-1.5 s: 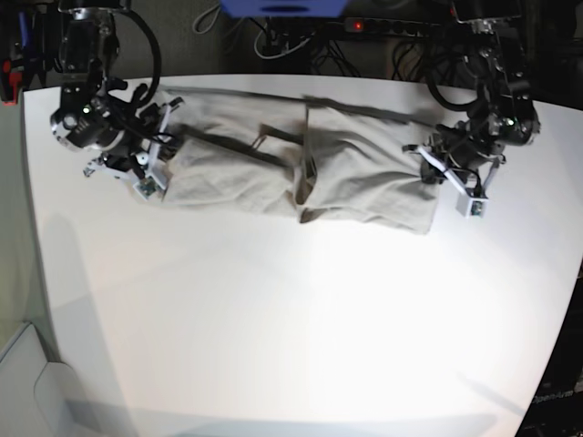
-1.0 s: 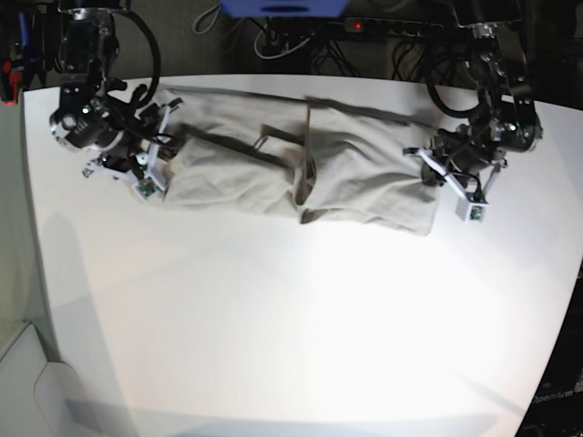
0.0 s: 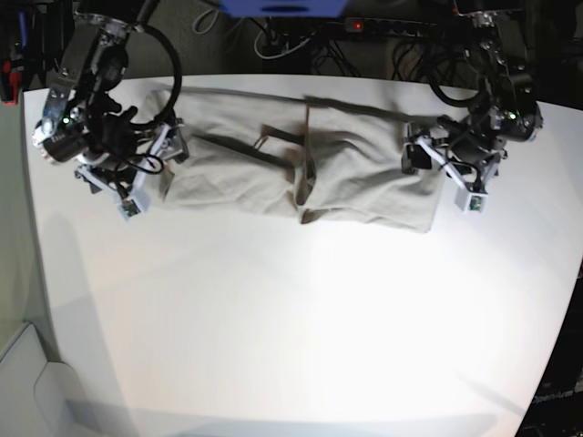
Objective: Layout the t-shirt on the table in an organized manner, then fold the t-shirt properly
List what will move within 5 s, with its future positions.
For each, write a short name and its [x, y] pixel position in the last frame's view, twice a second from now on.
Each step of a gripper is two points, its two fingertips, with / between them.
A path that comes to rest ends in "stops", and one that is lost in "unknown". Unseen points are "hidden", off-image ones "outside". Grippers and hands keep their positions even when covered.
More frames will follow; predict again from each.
light grey t-shirt: [293, 158] [293, 158] [293, 158] [293, 158] [293, 158] [297, 160] [315, 161] [334, 164] [348, 163] [353, 157] [352, 157]
robot's left gripper: [444, 174]/[406, 168] [468, 178]/[430, 176] [492, 174]/[457, 181] [501, 171]/[467, 179] [535, 175]/[503, 188] [519, 173]/[490, 187] [465, 189]/[465, 189] [432, 190]/[431, 190] [423, 186]/[423, 186] [412, 178]/[411, 178] [427, 155]/[427, 155]
robot's right gripper: [183, 156]/[140, 174] [182, 152]/[142, 164] [193, 162]/[154, 172] [192, 163]/[156, 172] [179, 160]/[175, 161] [174, 167]/[170, 169] [228, 178]/[223, 181] [295, 183]/[291, 187] [368, 174]/[365, 179] [412, 164]/[407, 173] [395, 197]/[391, 202]

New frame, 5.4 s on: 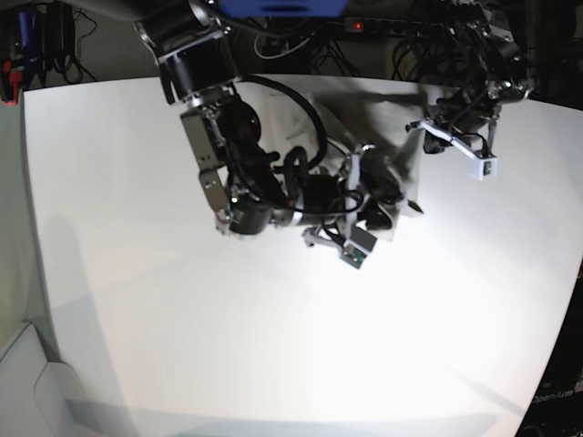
light grey t-shirt: [352, 157] [354, 152] [356, 149] [356, 150] [357, 150] [357, 150] [357, 150] [357, 150] [357, 150] [357, 150] [369, 148]
robot's left gripper: [426, 142]/[426, 142] [430, 127]/[430, 127] [485, 94]/[485, 95] [489, 93]/[489, 93] [484, 85]/[484, 85] [443, 83]/[443, 83] [405, 97]/[366, 84] [410, 120]/[371, 109] [406, 126]/[366, 118] [381, 123]/[358, 117] [410, 129]/[403, 128]
robot's right gripper: [395, 195]/[390, 201] [401, 193]/[385, 216] [386, 155]/[377, 168] [378, 141]/[372, 148] [431, 108]/[426, 117] [341, 170]/[335, 180] [331, 161]/[324, 171] [328, 163]/[322, 173] [328, 164]/[322, 173] [324, 165]/[318, 174] [322, 172]/[316, 180]

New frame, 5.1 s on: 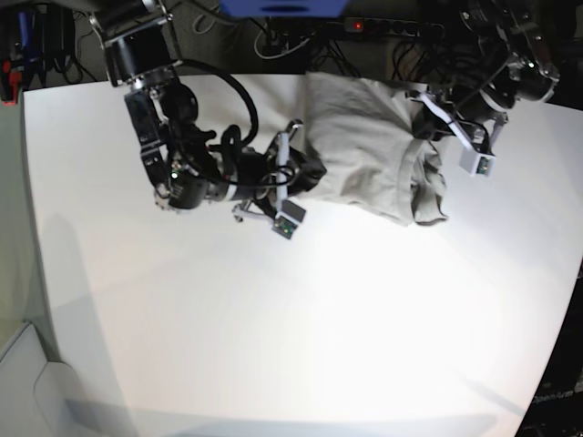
robot's left gripper: [422, 134]/[415, 133] [425, 146]/[418, 145] [451, 173]/[444, 171] [491, 159]/[465, 157] [485, 165]/[462, 167] [447, 164]/[447, 164] [441, 158]/[441, 158] [428, 157]/[428, 157] stops
robot's right gripper: [321, 172]/[315, 181] [322, 172]/[316, 181] [321, 172]/[315, 181] [350, 212]/[340, 226] [342, 181]/[332, 194] [333, 179]/[323, 192] [338, 182]/[328, 196] [355, 208]/[341, 229] [377, 192]/[363, 210] [365, 197]/[361, 202] [341, 217]/[338, 220]

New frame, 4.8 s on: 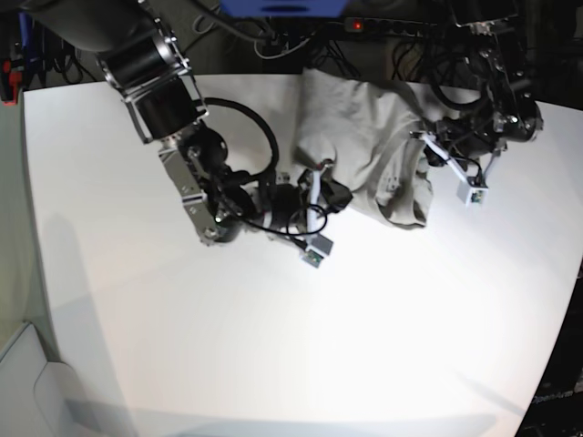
light grey t-shirt: [363, 146] [363, 146] [364, 146] [363, 146] [361, 149] [351, 161] [347, 163] [345, 164] stops
robot's left gripper: [426, 154]/[426, 154] [426, 154]/[425, 154] [426, 154]/[426, 154] [426, 154]/[425, 154] [425, 152]/[425, 152] [422, 152]/[422, 152] [421, 156]/[420, 155] [421, 155]/[420, 155] [421, 146]/[421, 146] [409, 171]/[408, 171] [394, 162]/[394, 162]
robot's right gripper: [347, 199]/[344, 202] [335, 216]/[332, 219] [352, 200]/[339, 217] [353, 191]/[352, 192] [343, 207]/[341, 209] [328, 222]/[327, 223] [311, 229]/[310, 230] [314, 225]/[308, 232] [294, 212]/[293, 214] [302, 153]/[301, 155] [300, 142]/[299, 143]

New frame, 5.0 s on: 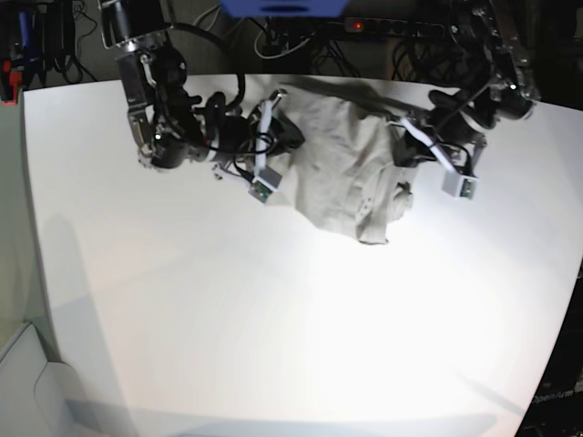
light grey t-shirt: [343, 161] [343, 161] [343, 160] [343, 159] [343, 159] [343, 159] [335, 155] [332, 160] [284, 173] [264, 183] [257, 189]
robot's left gripper: [394, 162]/[394, 162] [384, 175]/[383, 175] [392, 151]/[392, 151] [460, 158]/[459, 158] [477, 201]/[435, 198] [423, 195]/[381, 187] [396, 179]/[364, 173] [377, 186]/[370, 183] [287, 221]/[284, 213] [251, 232]/[251, 223] [260, 273]/[251, 219]
robot's right gripper: [300, 142]/[299, 143] [304, 140]/[303, 141] [304, 139]/[303, 140] [299, 143]/[298, 144] [287, 129]/[275, 149] [285, 120]/[273, 139] [285, 119]/[273, 139] [207, 147]/[192, 162] [148, 153]/[131, 164] stops

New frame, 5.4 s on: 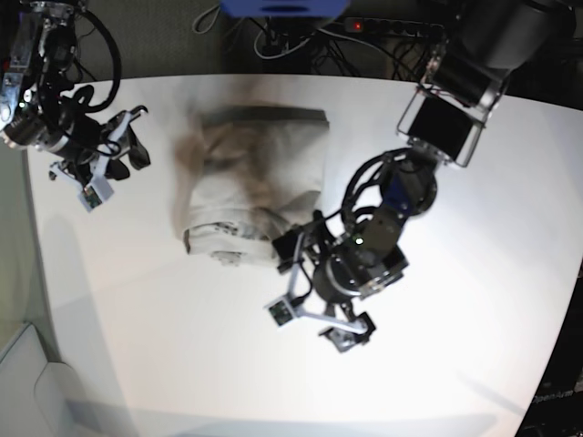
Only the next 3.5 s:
robot's left gripper: [314, 328]/[284, 272] [501, 254]/[470, 236] [521, 214]/[505, 208] [538, 208]/[523, 201] [537, 115]/[537, 115] [468, 30]/[468, 30] outside [377, 2]/[377, 2]
robot's right gripper: [148, 163]/[131, 174] [203, 224]/[202, 224] [242, 155]/[241, 156] [234, 155]/[233, 156] [178, 112]/[176, 112] [138, 38]/[137, 38] [174, 0]/[173, 1] [204, 1]/[203, 1]

